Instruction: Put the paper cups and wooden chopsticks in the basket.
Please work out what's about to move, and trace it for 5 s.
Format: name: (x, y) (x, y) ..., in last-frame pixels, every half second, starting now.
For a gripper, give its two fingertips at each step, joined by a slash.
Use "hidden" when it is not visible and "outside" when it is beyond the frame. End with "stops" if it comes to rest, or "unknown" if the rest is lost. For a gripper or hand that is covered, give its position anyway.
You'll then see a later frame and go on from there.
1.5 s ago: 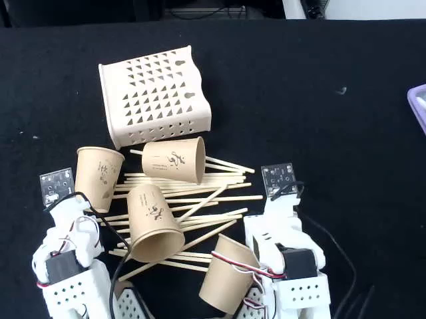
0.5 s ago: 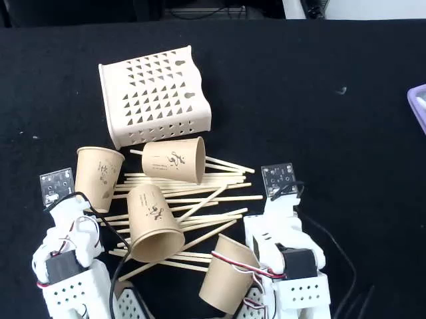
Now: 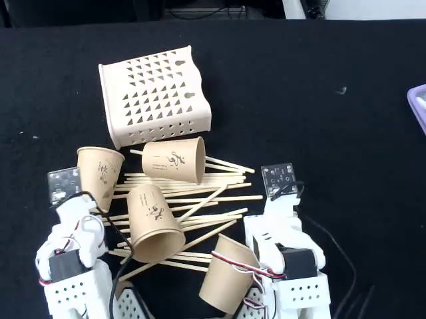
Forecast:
beige plastic basket: (155, 98) (155, 98) (155, 98) (155, 98) (155, 98) (155, 98) (123, 90) (93, 86) (83, 87) (80, 88) (79, 89)
left gripper: (95, 225)/(99, 228) (59, 201)/(66, 207) (24, 177)/(33, 186) (22, 126)/(34, 139) (57, 80)/(71, 101) (94, 75)/(102, 94) (89, 94)/(93, 106) (63, 98)/(67, 107) (52, 93)/(56, 105) (60, 97)/(63, 114) (69, 101)/(70, 121)
right gripper: (265, 223)/(272, 221) (272, 191)/(279, 190) (279, 159)/(286, 159) (313, 139)/(324, 140) (295, 106)/(315, 105) (261, 100)/(283, 97) (255, 111)/(276, 108) stops

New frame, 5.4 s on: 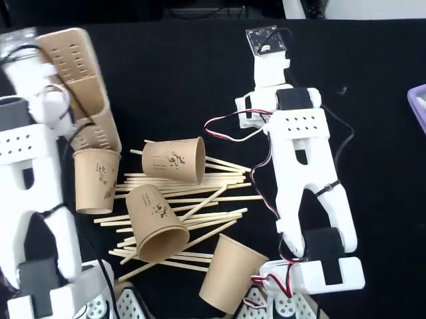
beige plastic basket: (79, 90) (143, 101) (175, 114) (180, 116) (182, 116) (184, 116) (191, 109) (190, 105) (185, 105) (186, 102) (186, 99)
brown paper cup: (175, 160) (175, 160) (194, 162) (198, 163) stops
left gripper: (81, 106)/(75, 122) (131, 114)/(123, 113) (156, 131)/(149, 125) (161, 135)/(153, 129) (161, 135)/(154, 130) (158, 120)/(146, 132) (158, 94)/(136, 121) (160, 125)/(136, 150) (144, 114)/(131, 128) (145, 86)/(135, 93) (149, 55)/(133, 73)
right gripper: (255, 112)/(276, 108) (258, 103)/(279, 100) (237, 112)/(258, 105) (234, 102)/(256, 95) (215, 101)/(237, 98) (225, 100)/(238, 100) (234, 96)/(246, 97) (235, 92)/(247, 94) (231, 92)/(243, 94) (232, 90)/(242, 91) (232, 78)/(242, 78)

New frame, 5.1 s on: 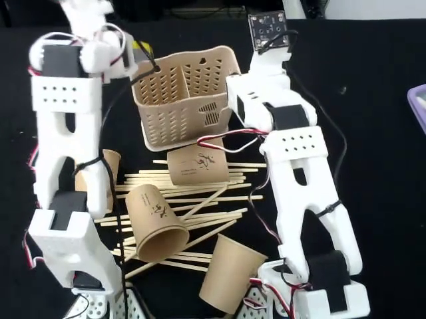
nested brown paper cups: (156, 224) (156, 224) (156, 224) (156, 224) (147, 225) (124, 227) (130, 227) (123, 226) (130, 224) (138, 221) (141, 239)
left gripper: (150, 49)/(133, 69) (122, 41)/(106, 61) (71, 115)/(83, 128) (81, 167)/(85, 183) (81, 167)/(86, 184) (87, 170)/(92, 186) (112, 179)/(112, 192) stops
right gripper: (232, 75)/(242, 76) (236, 63)/(256, 61) (223, 143)/(242, 133) (170, 233)/(181, 214) (162, 239)/(169, 221) (136, 247)/(143, 227) (125, 249)/(133, 229) (122, 252)/(129, 232) (131, 242)/(139, 224) (140, 231)/(149, 216) (146, 227)/(152, 218)

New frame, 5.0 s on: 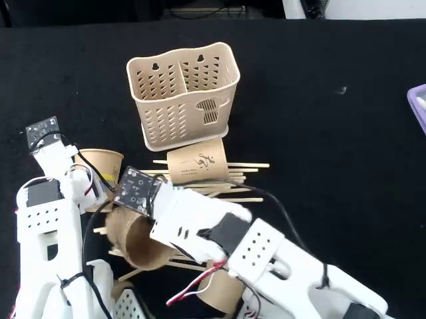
nested brown paper cups: (141, 239) (184, 140) (190, 50) (197, 61) (204, 73) (207, 78) stops
brown paper cup: (198, 163) (198, 163) (198, 163) (198, 163) (198, 163) (198, 160) (196, 156) (231, 148) (238, 103) (216, 39) (213, 48)
right gripper: (146, 227)/(152, 218) (198, 114)/(206, 108) (210, 33)/(219, 29) (217, 47)/(231, 40) (225, 60)/(244, 51) (221, 92)/(240, 83) (211, 138)/(224, 129) (222, 160)/(230, 154) (219, 121)/(227, 115) (199, 61)/(207, 55) (203, 60)/(213, 52)

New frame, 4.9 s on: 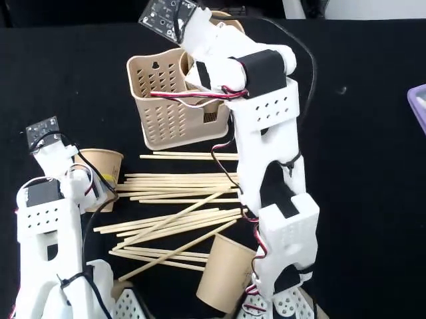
brown paper cup: (215, 43) (206, 66) stops
brown paper cup: (228, 273) (228, 273) (228, 273) (228, 272) (226, 259) (222, 228) (262, 189) (313, 153) (295, 178) (304, 154) (281, 45)
right gripper: (203, 62)/(210, 56) (204, 48)/(222, 37) (212, 170)/(227, 157) (221, 250)/(232, 238) (227, 249)/(235, 240) (226, 220)/(233, 213) (270, 186)/(276, 178) (317, 158)/(324, 151) (293, 179)/(300, 172) (295, 159)/(303, 152) (265, 64)/(273, 58)

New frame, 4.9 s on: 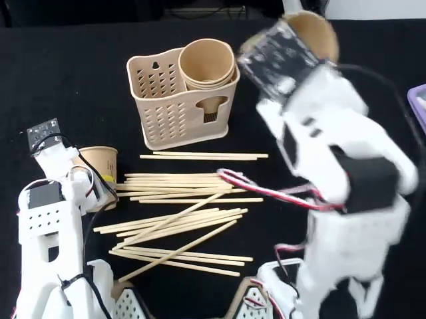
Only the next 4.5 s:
brown paper cup: (292, 45) (238, 46) (210, 54) (206, 60) stops
brown paper cup: (96, 177) (96, 177) (96, 177) (96, 177) (95, 178) (95, 178) (95, 178) (93, 180) (91, 184) (88, 189)
left gripper: (113, 178)/(113, 191) (113, 178)/(113, 191) (113, 178)/(113, 191) (113, 178)/(113, 191) (100, 169)/(102, 180) (80, 140)/(85, 149) (86, 124)/(89, 133) (81, 144)/(72, 151) (78, 160)/(67, 165) (76, 174)/(67, 176)
right gripper: (274, 65)/(283, 58) (227, 60)/(235, 54) (204, 58)/(216, 49) (223, 49)/(243, 39) (249, 102)/(269, 95) (259, 170)/(271, 167) (257, 178)/(267, 175) stops

